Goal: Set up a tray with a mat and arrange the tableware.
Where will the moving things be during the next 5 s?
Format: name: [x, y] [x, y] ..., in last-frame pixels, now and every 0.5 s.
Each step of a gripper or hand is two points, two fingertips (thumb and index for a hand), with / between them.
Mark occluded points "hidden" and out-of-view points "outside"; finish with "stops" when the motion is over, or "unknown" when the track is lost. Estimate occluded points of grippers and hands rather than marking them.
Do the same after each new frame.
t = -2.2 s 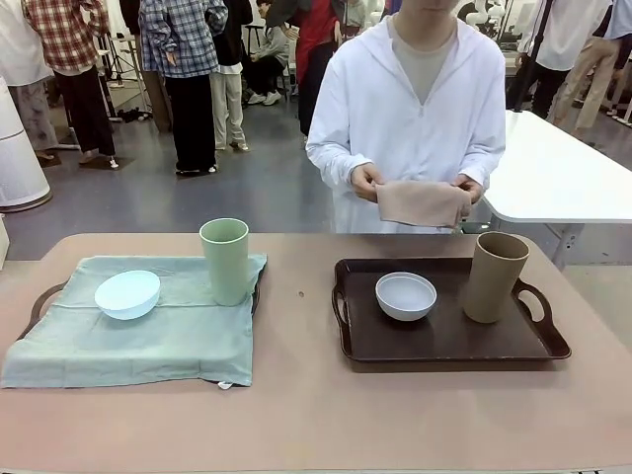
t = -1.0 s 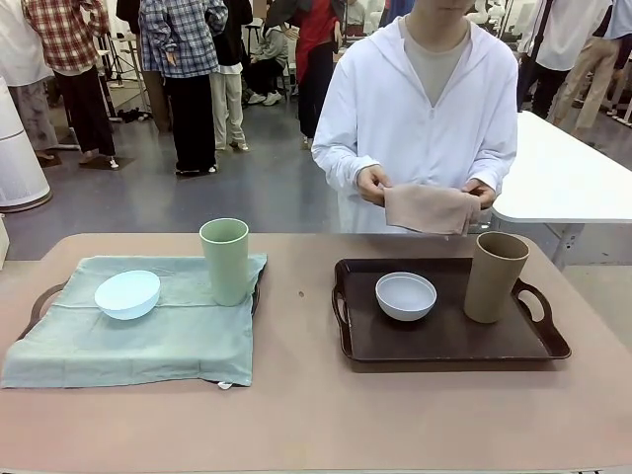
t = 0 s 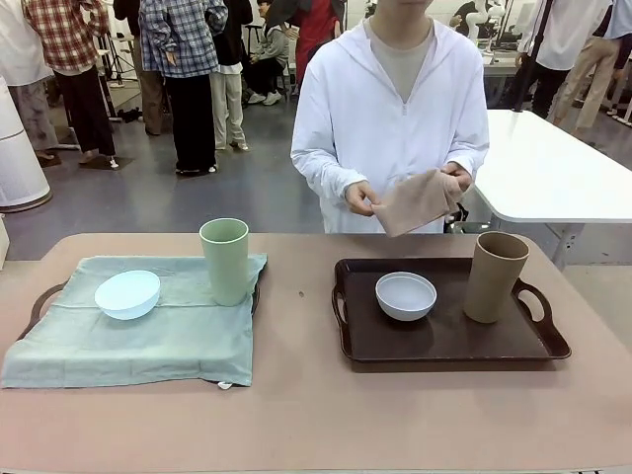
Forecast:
beige cloth mat: [418, 201] [429, 201] [417, 206] [409, 208] [415, 201] [417, 204] [411, 192] [403, 176] [401, 158] [406, 163] [412, 178]
hand on the left: [379, 203]/[374, 211] [400, 193]/[396, 199] [405, 179]/[401, 188] [408, 168]/[406, 179] [397, 163]/[391, 173] [364, 168]/[356, 176] [374, 144]/[370, 150] [397, 112]/[397, 117] [417, 83]/[415, 89] [410, 97]/[404, 105] [411, 136]/[407, 143]
hand on the right: [442, 171]/[451, 178] [433, 162]/[440, 172] [420, 164]/[429, 173] [411, 166]/[420, 175] [433, 161]/[440, 171] [473, 162]/[483, 169] [473, 169]/[479, 177] [462, 177]/[462, 187] [443, 159]/[442, 179] [430, 134]/[427, 146] [439, 126]/[436, 137]
robot's left gripper: outside [88, 187]/[51, 225] [175, 244]/[124, 261] [201, 252]/[148, 264] [208, 254]/[155, 266] [315, 276]/[260, 276] [345, 282]/[292, 280] [346, 280]/[293, 278] [386, 295]/[333, 287] [399, 299]/[348, 291] [403, 296]/[352, 289]
robot's right gripper: outside outside outside/[594, 217] outside/[601, 243] outside/[599, 238] [570, 198]/[560, 209] [562, 201]/[563, 216] [552, 203]/[570, 228] [553, 216]/[592, 246] [535, 222]/[570, 248] [539, 222]/[568, 247]

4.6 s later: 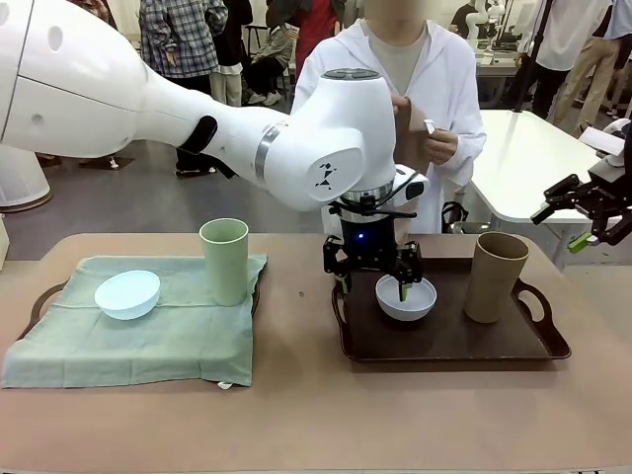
beige cloth mat: [407, 166] [414, 181] [415, 183] [417, 185] [417, 187] [417, 186] [415, 187] [408, 190] [403, 190] [405, 170] [413, 159]
hand on the left: [408, 102]/[402, 109] [412, 145]/[408, 152] [418, 135]/[413, 143] [423, 126]/[418, 136] [425, 128]/[419, 137] [422, 131]/[417, 140] [422, 132]/[417, 142] [419, 133]/[412, 144] [420, 131]/[411, 145] [422, 101]/[418, 113] [430, 93]/[426, 104]
hand on the right: [429, 133]/[425, 142] [441, 124]/[439, 135] [436, 123]/[435, 133] [431, 122]/[431, 132] [428, 126]/[432, 135] [427, 129]/[433, 137] [426, 130]/[432, 140] [419, 131]/[426, 140] [412, 130]/[421, 139] [425, 102]/[428, 114] [434, 100]/[435, 110]
robot's left gripper: [400, 298]/[350, 290] [402, 296]/[351, 289] [399, 286]/[349, 283] [405, 283]/[357, 283] [394, 282]/[348, 281] [389, 279]/[344, 279] [386, 283]/[342, 283] [382, 284]/[339, 284] [384, 287]/[341, 287] stops
robot's right gripper: [535, 224]/[569, 250] [537, 223]/[568, 248] [528, 234]/[556, 259] [520, 243]/[545, 267] [510, 250]/[536, 274] [504, 260]/[530, 284] [497, 267]/[524, 290] [493, 271]/[520, 295] [485, 279]/[512, 303] [476, 284]/[501, 309] [471, 296]/[481, 307]

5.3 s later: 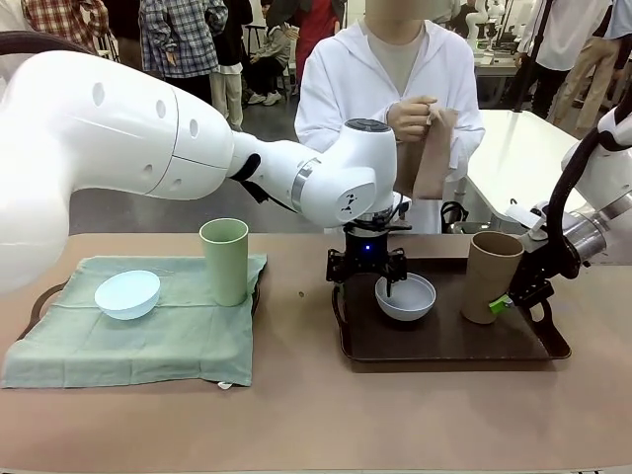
gray bowl: [406, 296] [406, 296] [403, 294] [404, 293] [430, 240] [434, 218] stops
tall brown cup: [490, 276] [490, 276] [490, 276] [497, 269] [547, 185] [564, 159] stops
beige cloth mat: [420, 158] [410, 182] [400, 195] [410, 196] [409, 186] [405, 178] [417, 191] [445, 252] [457, 308] [455, 334] [453, 330]
hand on the left: [436, 100]/[430, 111] [416, 136]/[419, 144] [398, 160]/[398, 171] [394, 160]/[397, 171] [352, 151]/[350, 160] [324, 124]/[322, 135] [345, 138]/[342, 149] [353, 236]/[349, 247] [349, 302]/[340, 318] [342, 280]/[324, 303] [345, 252]/[335, 261]
hand on the right: [434, 112]/[437, 119] [416, 132]/[424, 138] [417, 156]/[418, 169] [427, 149]/[429, 160] [457, 139]/[464, 147] [491, 124]/[505, 131] [512, 141]/[524, 149] [564, 240]/[578, 249] [580, 299]/[602, 309] [543, 284]/[560, 300] [493, 250]/[505, 250]
robot's left gripper: [379, 297]/[352, 297] [382, 300]/[363, 301] [376, 299]/[372, 299] [376, 296]/[374, 296] [399, 237]/[397, 238] [397, 225]/[394, 225] stops
robot's right gripper: [469, 289]/[489, 310] [473, 299]/[476, 303] [471, 293]/[483, 307] [474, 281]/[494, 301] [520, 195]/[546, 217] [531, 181]/[558, 204] stops

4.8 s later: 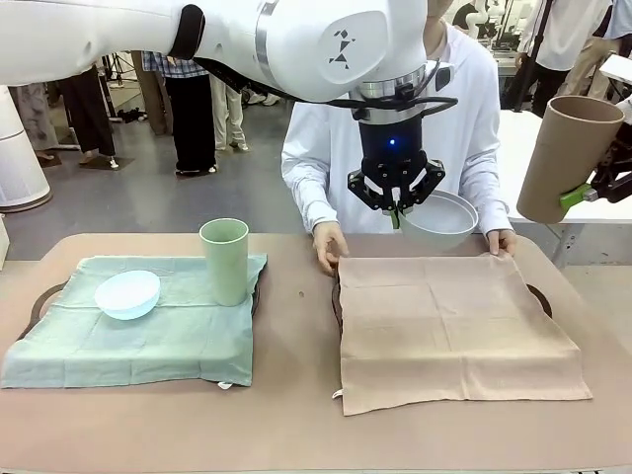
gray bowl: [438, 219] [438, 219] [438, 219] [438, 219] [427, 246] [420, 266] [414, 282] [410, 293] [410, 297] stops
tall brown cup: [566, 159] [566, 159] [566, 159] [566, 159] [533, 214] [515, 242] [504, 261] [497, 275] [497, 281] [498, 281] [502, 278]
hand on the left: [347, 254]/[336, 264] [342, 250]/[335, 257] [333, 237]/[326, 243] outside outside outside outside outside outside outside outside
robot's left gripper: [400, 225]/[398, 225] [400, 225]/[398, 225] [400, 225]/[398, 225] [401, 225]/[398, 225] [395, 247]/[392, 247] [382, 287]/[380, 287] [379, 295]/[377, 295] [382, 301]/[380, 301] [392, 302]/[372, 304] [400, 295]/[370, 299] [409, 275]/[364, 282]
robot's right gripper: [532, 181]/[559, 204] [532, 181]/[559, 204] [532, 181]/[559, 204] [532, 181]/[559, 204] [510, 223]/[535, 245] [484, 265]/[505, 287] [479, 280]/[499, 303] [475, 287]/[495, 310] [474, 290]/[497, 316] [482, 279]/[505, 307] [510, 274]/[530, 297]

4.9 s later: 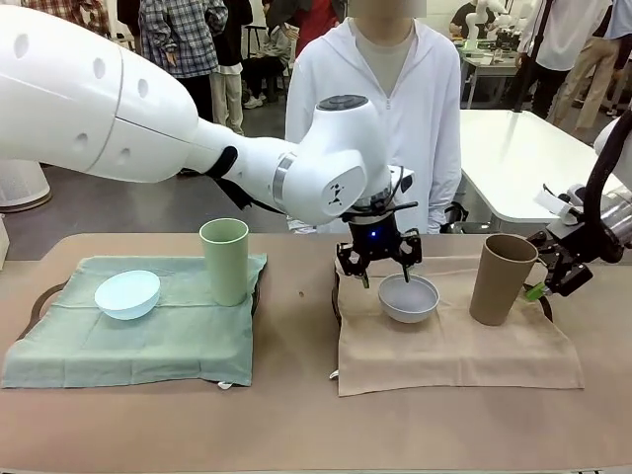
robot's left gripper: [408, 278]/[366, 285] [404, 256]/[353, 261] [395, 230]/[337, 228] [371, 201]/[313, 200] [379, 209]/[320, 207] [378, 208]/[319, 207] [378, 208]/[319, 207] [375, 205]/[317, 204] [295, 192]/[240, 192] [237, 224]/[186, 215] [237, 220]/[187, 213]
robot's right gripper: [504, 273]/[524, 298] [555, 249]/[571, 267] [588, 208]/[587, 225] [559, 197]/[535, 213] [563, 199]/[543, 215] [562, 199]/[542, 215] [563, 199]/[542, 215] [564, 200]/[542, 216] [577, 234]/[543, 249] [568, 245]/[535, 256] [573, 244]/[539, 254]

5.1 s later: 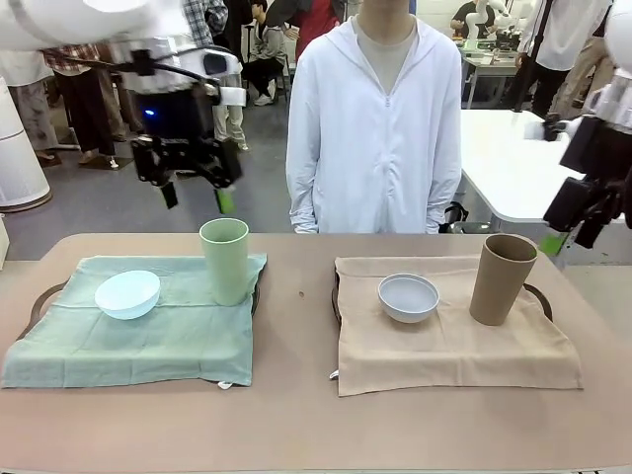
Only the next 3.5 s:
robot's left gripper: [226, 213]/[177, 209] [144, 218]/[104, 228] [62, 188]/[31, 221] [36, 165]/[21, 213] [31, 156]/[23, 209] stops
robot's right gripper: [581, 246]/[546, 253] outside/[609, 255] outside outside outside stops

